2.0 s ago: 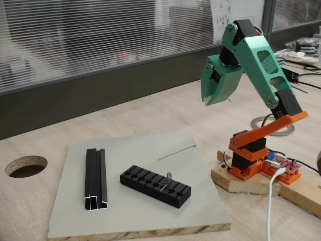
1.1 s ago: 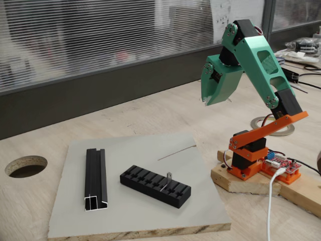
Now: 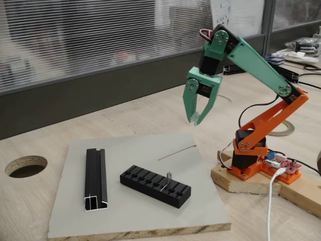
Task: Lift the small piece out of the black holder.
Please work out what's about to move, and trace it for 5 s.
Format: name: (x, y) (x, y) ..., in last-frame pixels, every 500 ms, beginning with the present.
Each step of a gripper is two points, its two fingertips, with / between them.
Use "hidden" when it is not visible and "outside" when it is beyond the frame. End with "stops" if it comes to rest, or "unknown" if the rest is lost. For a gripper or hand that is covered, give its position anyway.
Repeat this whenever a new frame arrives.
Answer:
gripper: (204, 129)/(204, 129) (200, 139)/(200, 139) (187, 144)/(187, 144) (186, 162)/(183, 159) (178, 170)/(171, 165) (183, 178)/(176, 173) (185, 181)/(178, 177) (186, 183)/(179, 179) (184, 183)/(177, 178) (183, 180)/(177, 175) (176, 180)/(169, 175)

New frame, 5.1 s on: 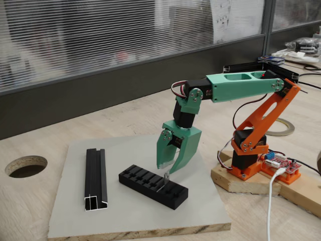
small metal bracket: (165, 182) (165, 182) (165, 182) (165, 182) (165, 182) (165, 182) (166, 183) (170, 184) (161, 163) (152, 142) (146, 129)
black slotted holder: (153, 186) (153, 186) (153, 186) (153, 186) (153, 186) (153, 186) (155, 187) (157, 190) (151, 189) (145, 189) (141, 188)
gripper: (175, 180)/(169, 175) (175, 180)/(169, 175) (177, 183)/(170, 178) (177, 184)/(170, 179) (179, 187)/(172, 182) (178, 187)/(171, 182) (178, 187)/(176, 185) (177, 186)/(176, 185) (165, 160)/(165, 160) (155, 139)/(154, 138) (153, 133)/(153, 132)

